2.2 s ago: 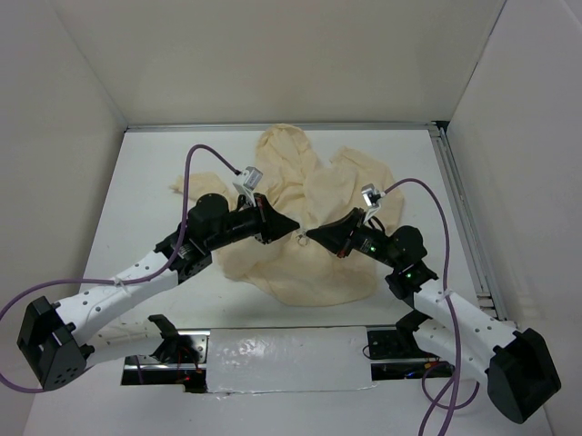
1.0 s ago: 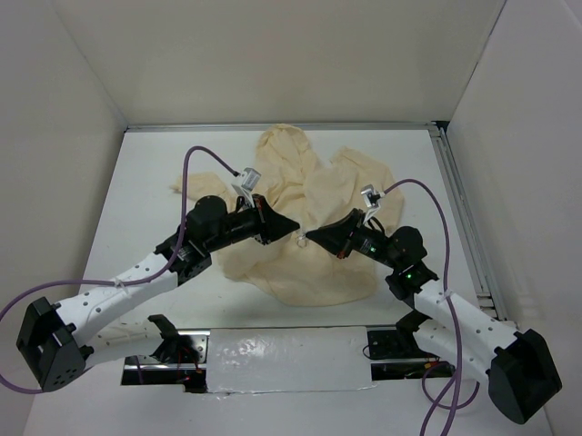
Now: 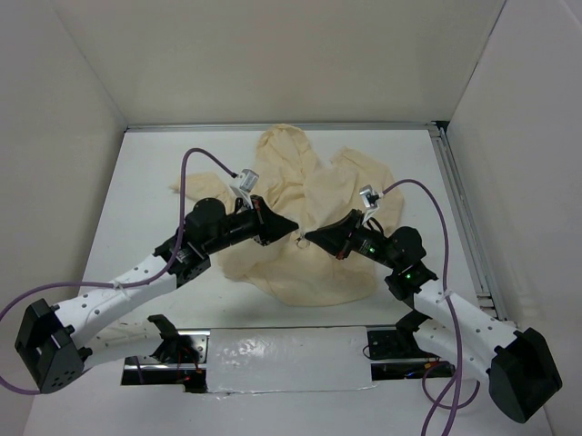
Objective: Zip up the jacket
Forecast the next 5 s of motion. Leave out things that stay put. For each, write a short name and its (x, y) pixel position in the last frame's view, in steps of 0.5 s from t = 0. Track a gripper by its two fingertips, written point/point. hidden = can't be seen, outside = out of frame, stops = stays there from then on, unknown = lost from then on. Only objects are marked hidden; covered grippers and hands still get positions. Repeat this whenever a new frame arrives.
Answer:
robot's left gripper: (297, 224)/(297, 224) (299, 225)/(299, 225) (298, 224)/(298, 224) (298, 224)/(298, 224) (298, 224)/(298, 224) (300, 227)/(300, 227) (301, 229)/(301, 229) (302, 233)/(303, 235) (305, 238)/(305, 238) stops

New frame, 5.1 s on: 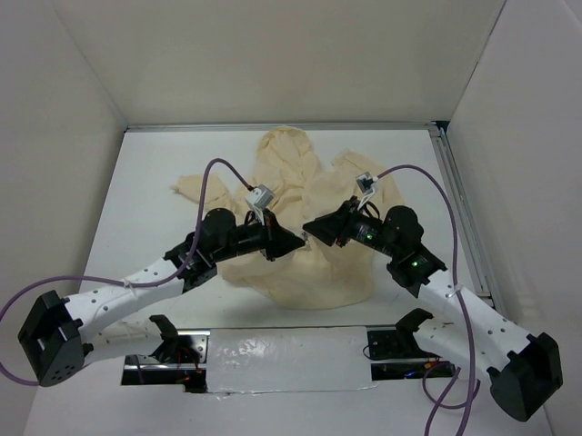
robot's left gripper: (304, 241)/(304, 241) (302, 239)/(302, 239) (302, 240)/(302, 240) (301, 239)/(301, 239) (299, 244)/(299, 244) (302, 256)/(302, 256) (299, 264)/(299, 264) (290, 273)/(290, 273) (281, 259)/(297, 279) (293, 235)/(315, 258) (291, 215)/(312, 232)
robot's right gripper: (303, 224)/(309, 221) (308, 244)/(320, 236) (295, 256)/(307, 249) (299, 248)/(299, 248) (295, 245)/(295, 245) (297, 239)/(297, 239) (296, 241)/(296, 241) (291, 253)/(291, 253) (297, 237)/(297, 237) (293, 228)/(293, 228) (291, 226)/(291, 226)

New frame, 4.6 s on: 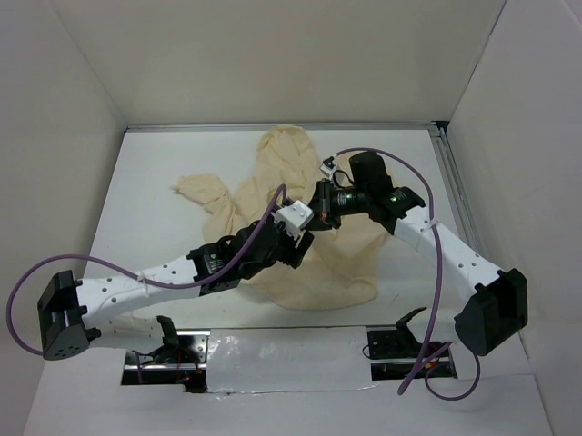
robot's left gripper: (291, 225)/(312, 242) (294, 217)/(313, 234) (299, 228)/(299, 228) (298, 234)/(298, 234) (296, 242)/(296, 242) (281, 287)/(281, 287) (268, 301)/(286, 319) (239, 210)/(263, 208) (206, 187)/(229, 185) (253, 177)/(270, 183) (262, 192)/(262, 192)
robot's right gripper: (292, 227)/(292, 227) (290, 224)/(290, 224) (293, 222)/(293, 222) (297, 221)/(297, 221) (319, 188)/(319, 188) (305, 126)/(305, 126) (313, 132)/(335, 136) (367, 186)/(392, 196) (403, 184)/(428, 200) (374, 180)/(401, 182) (370, 187)/(380, 187)

